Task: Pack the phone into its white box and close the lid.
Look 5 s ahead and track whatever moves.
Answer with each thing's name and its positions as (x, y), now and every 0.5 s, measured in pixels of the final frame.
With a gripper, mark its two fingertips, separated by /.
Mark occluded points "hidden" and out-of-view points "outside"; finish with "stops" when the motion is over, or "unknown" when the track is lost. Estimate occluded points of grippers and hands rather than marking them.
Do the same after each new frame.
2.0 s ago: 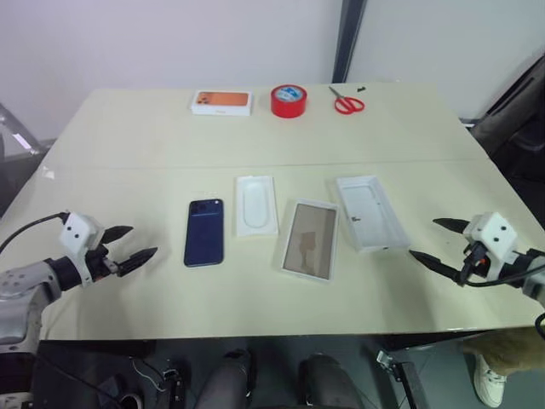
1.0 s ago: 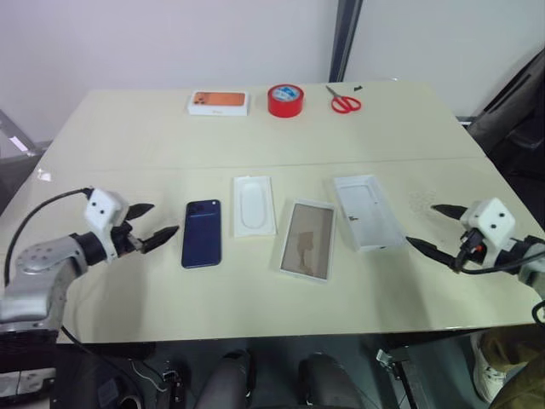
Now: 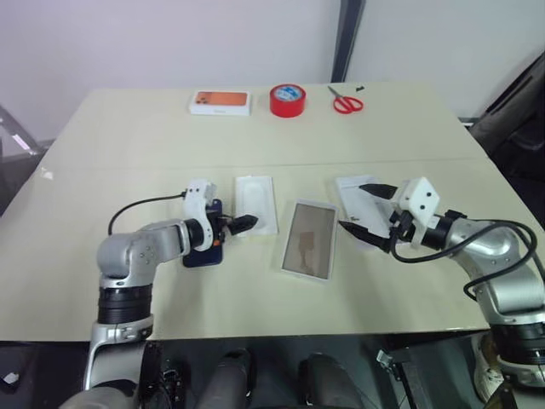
white moulded insert tray: (255, 205) (255, 205) (262, 207) (269, 204) (267, 187) (270, 185) (283, 183) (287, 201) (287, 202) (284, 202) (282, 202)
white box base with brown interior: (310, 240) (310, 240) (310, 240) (310, 240) (310, 240) (306, 228) (289, 211) stops
left gripper: (248, 219)/(258, 219) (262, 216)/(268, 210) (260, 220)/(263, 217) (256, 221)/(259, 220) (253, 204)/(255, 202) (255, 203)/(258, 201) (267, 202)/(270, 200) (271, 217)/(273, 216) (258, 211)/(266, 215) (240, 203)/(254, 213) (225, 200)/(244, 216)
right gripper: (358, 187)/(337, 222) (359, 187)/(338, 221) (359, 185)/(338, 220) (347, 202)/(329, 238) (303, 256)/(299, 297) (304, 259)/(301, 265) (290, 228)/(287, 254) (336, 224)/(330, 251) (317, 214)/(312, 233) (295, 204)/(292, 214) (276, 199)/(275, 202)

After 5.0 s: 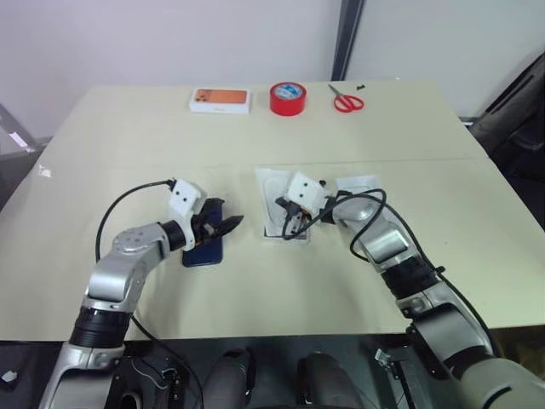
dark blue phone: (204, 233) (204, 233) (204, 233) (204, 233) (204, 233) (204, 233) (204, 233) (204, 232) (206, 232) (212, 228) (220, 222)
left gripper: (225, 200)/(244, 216) (227, 200)/(247, 216) (229, 200)/(249, 216) (231, 199)/(251, 215) (231, 196)/(252, 213) (229, 195)/(250, 210) (209, 203)/(227, 214) (180, 231)/(190, 230) (196, 233)/(207, 229) (214, 231)/(223, 228) (216, 230)/(222, 228)
right gripper: (276, 199)/(275, 202) (279, 201)/(278, 204) (282, 203)/(281, 207) (286, 211)/(285, 215) (289, 219)/(288, 222) (285, 219)/(283, 222) (267, 200)/(265, 202) (232, 220)/(230, 223) (225, 230)/(224, 233) (228, 230)/(228, 233) (234, 227)/(233, 230)

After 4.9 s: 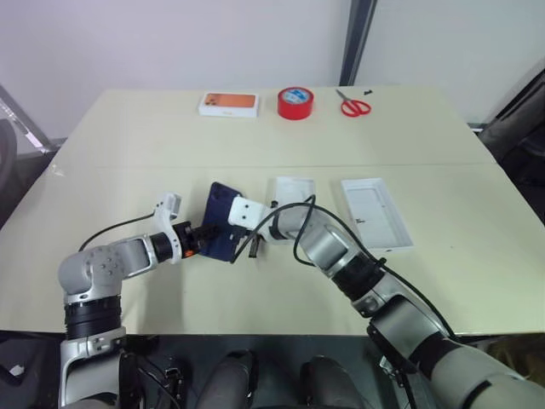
white moulded insert tray: (286, 208) (286, 208) (286, 208) (286, 208) (284, 212) (278, 222) (276, 226) stops
white box base with brown interior: (286, 210) (286, 210) (286, 210) (286, 210) (284, 214) (279, 224) (277, 228) stops
dark blue phone: (221, 222) (220, 222) (221, 220) (223, 217) (224, 212) (236, 210) (257, 214) (274, 227) stops
left gripper: (215, 230)/(221, 228) (217, 229)/(222, 227) (219, 227)/(224, 225) (222, 224)/(226, 223) (224, 219)/(228, 217) (236, 217)/(240, 215) (254, 219)/(259, 218) (267, 225)/(272, 224) (270, 228)/(275, 225) (272, 230)/(279, 227) (272, 235)/(280, 232)
right gripper: (232, 229)/(232, 233) (239, 218)/(237, 222) (271, 223)/(269, 240) (287, 232)/(285, 251) (286, 242)/(285, 251) (279, 248)/(278, 267) (298, 224)/(293, 253) (310, 216)/(303, 243) (307, 214)/(300, 241) (304, 212)/(296, 239) (303, 211)/(295, 239)

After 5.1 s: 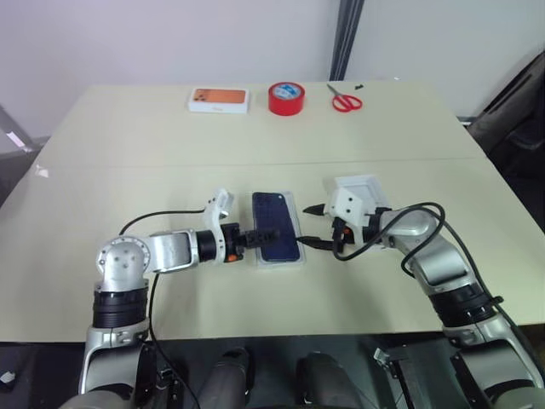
white moulded insert tray: (278, 227) (278, 227) (278, 227) (278, 227) (278, 227) (279, 227) (285, 226) (309, 223) (314, 222) stops
white box base with brown interior: (279, 229) (279, 229) (279, 229) (279, 229) (279, 229) (279, 229) (285, 228) (309, 225) stops
dark blue phone: (275, 227) (276, 227) (275, 224) (272, 226) (278, 228) (278, 228) (284, 228) (309, 224) stops
white box lid with blue phone picture: (371, 213) (371, 213) (371, 213) (371, 213) (371, 213) (371, 213) (372, 213) (375, 213) (377, 213) (382, 214) (384, 214)
left gripper: (272, 236)/(281, 233) (271, 235)/(279, 233) (270, 232)/(276, 231) (269, 231)/(274, 229) (262, 232)/(271, 229) (241, 229)/(247, 225) (256, 234)/(258, 232) (282, 227)/(285, 225) (276, 219)/(278, 218) (251, 211)/(255, 213) (236, 203)/(246, 224)
right gripper: (302, 210)/(295, 239) (302, 210)/(294, 238) (301, 210)/(293, 238) (301, 210)/(293, 238) (302, 211)/(295, 236) (304, 217)/(301, 228) (310, 219)/(309, 222) (328, 208)/(328, 211) (340, 210)/(339, 213) (357, 209)/(354, 215) (362, 206)/(345, 217)

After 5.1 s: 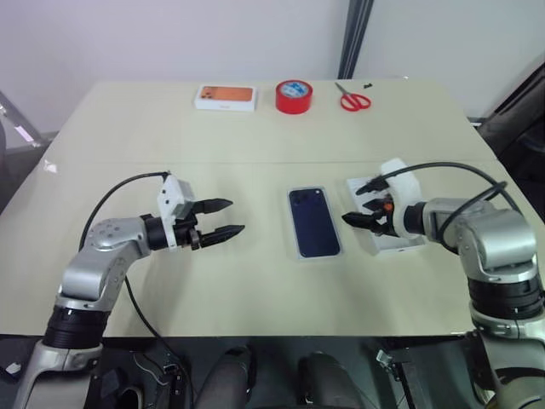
white box lid with blue phone picture: (384, 214) (380, 212) (366, 193) (350, 170) (315, 159) (266, 194) (269, 213) (281, 213) (292, 214) (302, 219) (304, 219)
left gripper: (233, 202)/(245, 227) (238, 221)/(247, 249) (238, 217)/(249, 245) (238, 210)/(251, 237) (234, 199)/(249, 223) (226, 188)/(243, 208) (246, 201)/(257, 213) (272, 215)/(275, 218) (280, 212)/(284, 213) (277, 215)/(280, 217) (272, 227)/(276, 228)
right gripper: (362, 205)/(341, 217) (356, 224)/(352, 228) (347, 206)/(344, 209) (335, 183)/(332, 185) (303, 171)/(300, 170) (263, 206)/(259, 203) (266, 218)/(262, 215) (288, 206)/(283, 202) (339, 190)/(334, 183) (343, 195)/(340, 192) (337, 204)/(336, 207)

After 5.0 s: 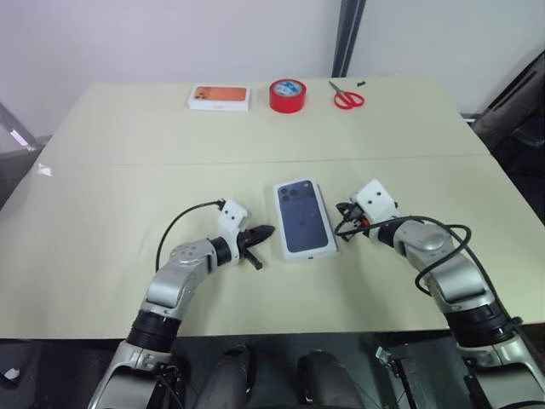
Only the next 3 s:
white box lid with blue phone picture: (304, 219) (310, 219) (315, 218) (316, 218) (315, 220) stops
left gripper: (272, 227)/(276, 228) (282, 223)/(284, 225) (287, 220)/(290, 221) (286, 215)/(290, 217) (293, 206)/(296, 208) (290, 197)/(299, 204) (252, 184)/(275, 204)
right gripper: (337, 204)/(336, 207) (331, 205)/(330, 208) (338, 205)/(336, 208) (339, 209)/(338, 211) (336, 212)/(333, 215) (332, 210)/(325, 220) (337, 199)/(317, 228)

